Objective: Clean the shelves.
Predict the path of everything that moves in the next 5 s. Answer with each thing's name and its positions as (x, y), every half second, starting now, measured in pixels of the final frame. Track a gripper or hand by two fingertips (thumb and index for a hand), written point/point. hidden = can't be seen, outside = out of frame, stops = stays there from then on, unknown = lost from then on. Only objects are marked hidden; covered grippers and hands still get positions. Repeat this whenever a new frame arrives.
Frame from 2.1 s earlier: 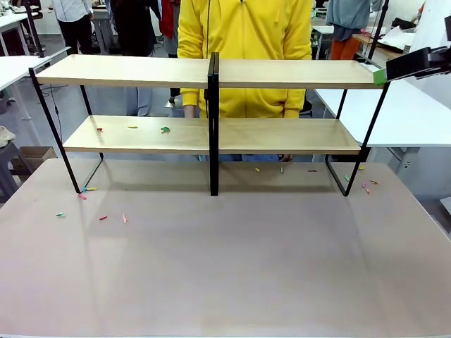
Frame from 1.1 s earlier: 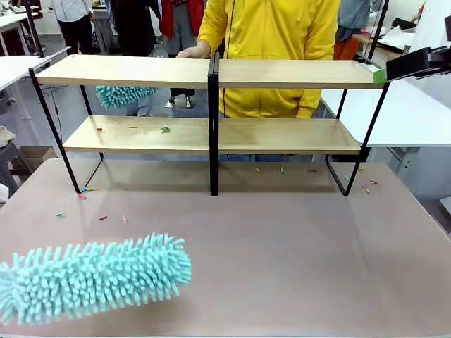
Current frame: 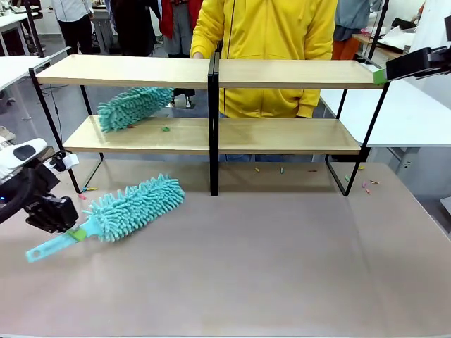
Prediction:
turquoise duster with light blue handle: (109, 218) (110, 210) (104, 202) (91, 196) (72, 192) (54, 190) (40, 198) (30, 212) (24, 221) (29, 211) (34, 202)
teal fluffy duster: (146, 97) (171, 98) (179, 100) (182, 100) (181, 99) (182, 99) (188, 99) stops
small dark red clip: (130, 127) (159, 128) (169, 130) (173, 131) hidden hidden hidden hidden (182, 147) (187, 173) (192, 199)
small yellow clip: (134, 127) hidden hidden hidden hidden (186, 134) (186, 134) (188, 134) (191, 139) (199, 167) (207, 194)
small green clip: (166, 130) (170, 130) (175, 131) (179, 133) (181, 135) (183, 137) (183, 137) (185, 141) (187, 149) (190, 172) (193, 196)
small yellow clip: (92, 189) (92, 189) hidden hidden hidden (92, 189) hidden hidden hidden hidden (82, 229)
small blue clip: (85, 189) (85, 189) hidden hidden hidden hidden hidden hidden hidden hidden (82, 216)
small pink clip: (82, 196) (82, 196) (82, 196) (83, 197) (83, 197) (83, 197) (85, 198) hidden hidden hidden (77, 226)
small red clip: hidden hidden hidden (103, 218) (103, 218) (103, 218) (103, 218) (102, 219) (103, 221) (106, 227) (109, 233)
hand on the left: (195, 68)/(188, 71) (212, 70)/(205, 73) (218, 73)/(211, 76) (219, 75)/(212, 78) (216, 74)/(209, 76) (214, 72)/(207, 75) (213, 71)/(206, 74) (210, 71)/(203, 74) (207, 72)/(199, 74) (203, 74)/(196, 77) (200, 76)/(193, 79)
robot's left gripper: (80, 240)/(77, 241) (90, 231)/(87, 232) (89, 228)/(86, 229) (74, 208)/(71, 210) (56, 198)/(52, 200) (37, 206)/(32, 207) (8, 217)/(3, 217) outside outside outside outside

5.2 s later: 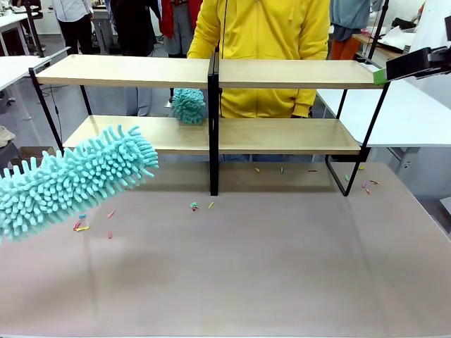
turquoise duster with light blue handle: (37, 199) (23, 121) (10, 44) (13, 58) (21, 94) (101, 180) (163, 230) (196, 233) (240, 237) (245, 201) (227, 192)
hand on the left: (199, 77)/(192, 80) (197, 102)/(191, 106) (196, 126)/(191, 131) (196, 130)/(191, 136) (196, 130)/(192, 135) (203, 128)/(198, 134) (210, 125)/(205, 131) stops
hand on the right: (290, 139)/(295, 145) (286, 138)/(290, 145) (281, 138)/(285, 144) outside outside (289, 139)/(293, 145) stops
robot's left gripper: outside outside outside outside outside (50, 251)/(53, 251) (89, 265)/(91, 264) (200, 272)/(197, 271) (217, 268)/(213, 267) (241, 228)/(237, 229) (230, 215)/(226, 217)

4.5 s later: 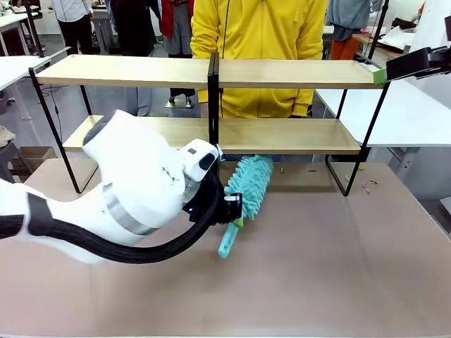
turquoise duster with light blue handle: (245, 201) (227, 192) (251, 174) (260, 169) (267, 174) (283, 180) (291, 188) (289, 198) (288, 208) (263, 217) (238, 227)
robot's left gripper: (241, 228)/(237, 229) (230, 215)/(226, 217) (251, 191)/(247, 192) (269, 188)/(266, 189) (268, 191)/(265, 192) (287, 200)/(283, 201) (292, 203)/(288, 204) (293, 207)/(289, 207) (273, 224)/(269, 224) (241, 256)/(238, 256) (212, 220)/(210, 220)

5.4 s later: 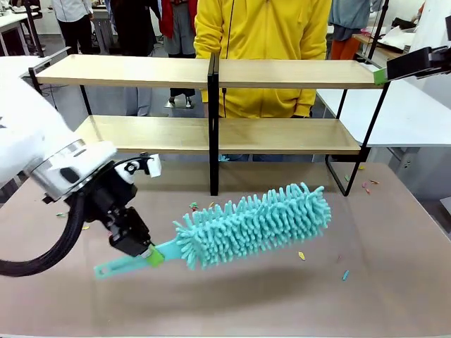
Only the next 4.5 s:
turquoise duster with light blue handle: (218, 234) (183, 187) (85, 91) (36, 68) (38, 146) (60, 187) (77, 195) (87, 222) (92, 239) (92, 239)
robot's left gripper: (159, 264)/(159, 261) (152, 240)/(153, 237) (4, 114)/(8, 113) outside outside outside (19, 208)/(22, 208) (11, 204)/(18, 205) (8, 113)/(19, 125) (4, 82)/(25, 113)
robot's right gripper: (415, 76)/(376, 78) (415, 76)/(377, 78) (415, 76)/(376, 78) (415, 76)/(376, 78) (394, 125)/(361, 124) (368, 214)/(349, 191) (369, 224)/(349, 198) (371, 224)/(351, 198) (371, 221)/(353, 191) (410, 163)/(424, 109)

